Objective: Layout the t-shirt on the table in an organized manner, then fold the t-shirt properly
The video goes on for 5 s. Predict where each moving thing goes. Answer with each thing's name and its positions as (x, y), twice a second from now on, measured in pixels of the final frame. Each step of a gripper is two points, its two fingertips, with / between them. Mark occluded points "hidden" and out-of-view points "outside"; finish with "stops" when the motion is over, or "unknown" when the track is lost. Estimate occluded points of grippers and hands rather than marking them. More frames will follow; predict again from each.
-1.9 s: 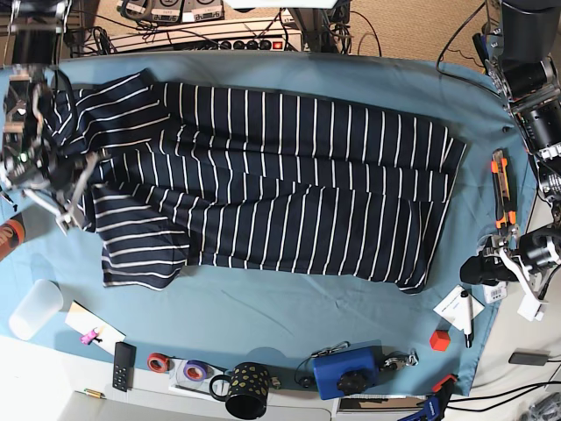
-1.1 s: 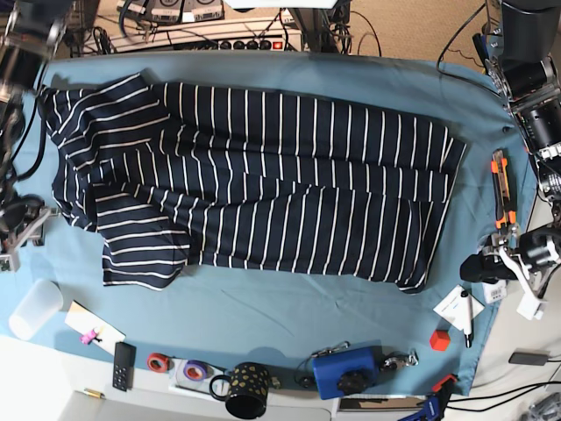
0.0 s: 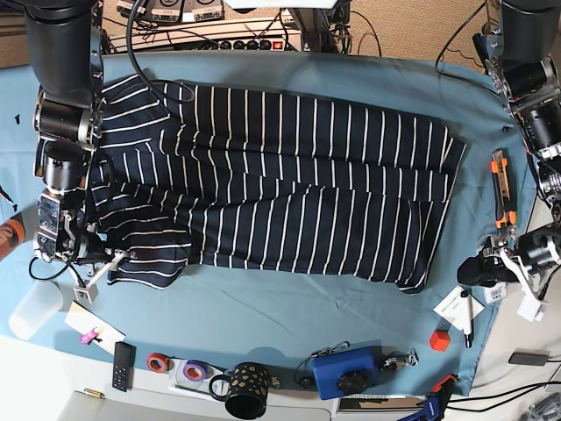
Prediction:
navy white-striped t-shirt: (249, 179) (247, 184) (243, 200) (241, 205) (241, 205) (241, 203) (241, 203) (241, 203) (242, 203) (243, 190) (237, 174)
robot's left gripper: (478, 286)/(463, 284) (476, 287)/(462, 285) (454, 268)/(439, 265) (428, 292)/(406, 288) (422, 303)/(402, 302) (414, 290)/(393, 289) (413, 293)/(412, 293) (410, 296)/(409, 296) (412, 296)/(411, 297) (420, 261)/(418, 261) (419, 245)/(417, 245)
robot's right gripper: (128, 249)/(116, 247) (108, 285)/(107, 285) (98, 332)/(97, 332) (94, 339)/(93, 339) (96, 336)/(95, 335) (101, 321)/(100, 321) (101, 324)/(100, 324) (98, 311)/(97, 311) (100, 299)/(99, 298) (86, 246)/(85, 246) (47, 191)/(47, 191)

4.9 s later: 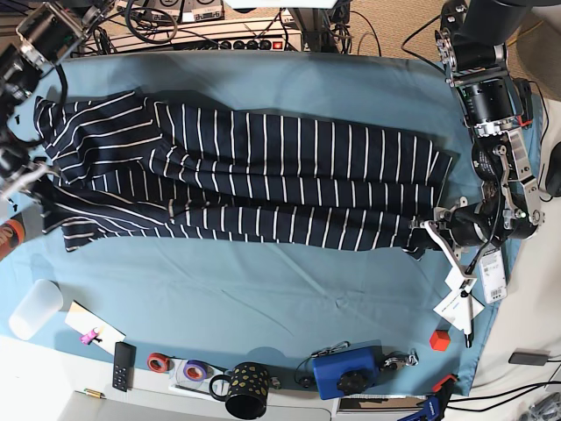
navy white-striped t-shirt: (237, 175) (236, 171) (233, 167) (232, 165) (230, 163) (230, 162) (230, 162) (230, 163) (237, 165) (265, 174) (275, 175)
robot's left gripper: (419, 246)/(417, 246) (420, 244)/(418, 244) (418, 210)/(416, 210) (418, 191)/(416, 190) (432, 193)/(412, 188) (449, 212)/(425, 205) (449, 239)/(424, 229) (444, 191)/(413, 184) (397, 180)/(377, 175) (428, 196)/(425, 195) (470, 209)/(467, 208)
robot's right gripper: (57, 195)/(56, 195) (40, 184)/(39, 184) (39, 154)/(39, 154) (44, 124)/(43, 124) (63, 116)/(50, 116) (64, 114)/(50, 113) (64, 115)/(50, 114) (64, 115)/(50, 114) (64, 115)/(50, 114) (64, 115)/(50, 114) (62, 123)/(48, 121)

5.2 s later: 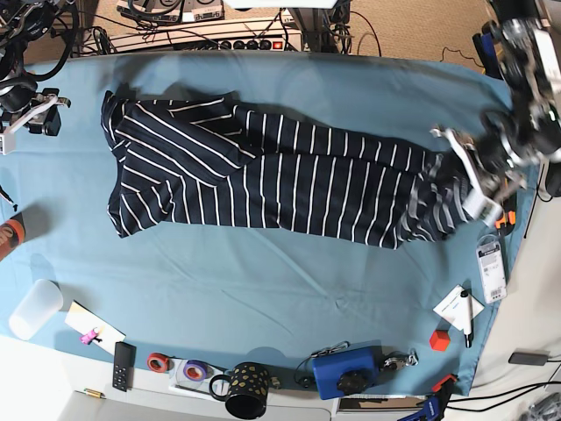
navy white-striped t-shirt: (273, 174) (245, 172) (243, 171) (240, 171) (240, 171) (240, 171) (240, 171) (240, 171) (241, 171) (242, 171) (201, 169)
robot's left gripper: (442, 188)/(439, 186) (367, 196)/(364, 194) (296, 197)/(293, 195) (283, 213)/(258, 190) (306, 257)/(275, 236) (293, 209)/(267, 191) (292, 226)/(263, 206) (293, 211)/(265, 192) (292, 207)/(265, 188) stops
robot's right gripper: (61, 124)/(48, 123) (61, 124)/(48, 123) (61, 124)/(48, 123) (61, 125)/(48, 124) (60, 127)/(47, 126) (59, 130)/(46, 129) (49, 156)/(35, 155) (60, 146)/(36, 144) (137, 158)/(123, 153) (167, 169)/(154, 164) (149, 161)/(147, 161)

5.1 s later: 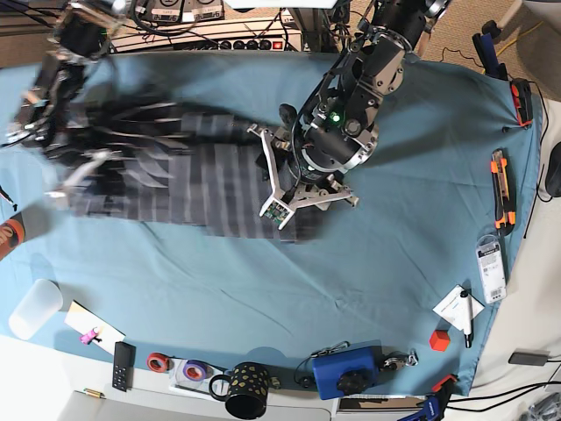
navy white-striped t-shirt: (191, 168) (105, 181) (133, 185) (161, 189) (168, 190) (169, 181) (171, 180) stops
robot's left gripper: (292, 201)/(269, 185) (306, 200)/(305, 199) (346, 206)/(345, 206) (359, 207)/(359, 207) (359, 203)/(358, 203) (359, 201)/(358, 201) (358, 203)/(358, 203) (358, 204)/(357, 204) (291, 208)/(290, 208) (189, 217)/(188, 216) (216, 199)/(216, 199)
robot's right gripper: (105, 168)/(102, 167) (41, 192)/(38, 192) (138, 203)/(134, 204) (190, 187)/(175, 195) (172, 213)/(151, 222) (114, 221)/(113, 221) (191, 189)/(190, 189) (208, 199)/(207, 200) (139, 227)/(138, 227) (121, 185)/(120, 185) (127, 183)/(126, 183)

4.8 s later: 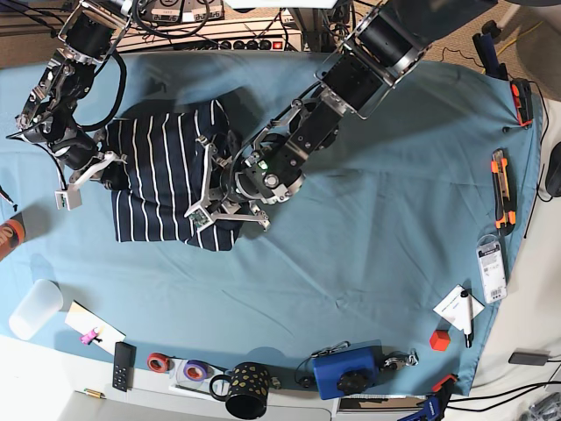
robot's left gripper: (210, 199)/(210, 199) (191, 212)/(191, 212) (207, 160)/(207, 160) (215, 197)/(215, 197) (301, 226)/(301, 226) (408, 159)/(408, 159) (462, 63)/(461, 63) outside outside outside unknown
robot's right gripper: (129, 176)/(128, 176) (127, 204)/(126, 204) (163, 200)/(162, 200) (136, 223)/(136, 223) (109, 199)/(109, 199) (129, 120)/(128, 120) (140, 34)/(140, 34) outside outside (181, 15)/(181, 16) unknown

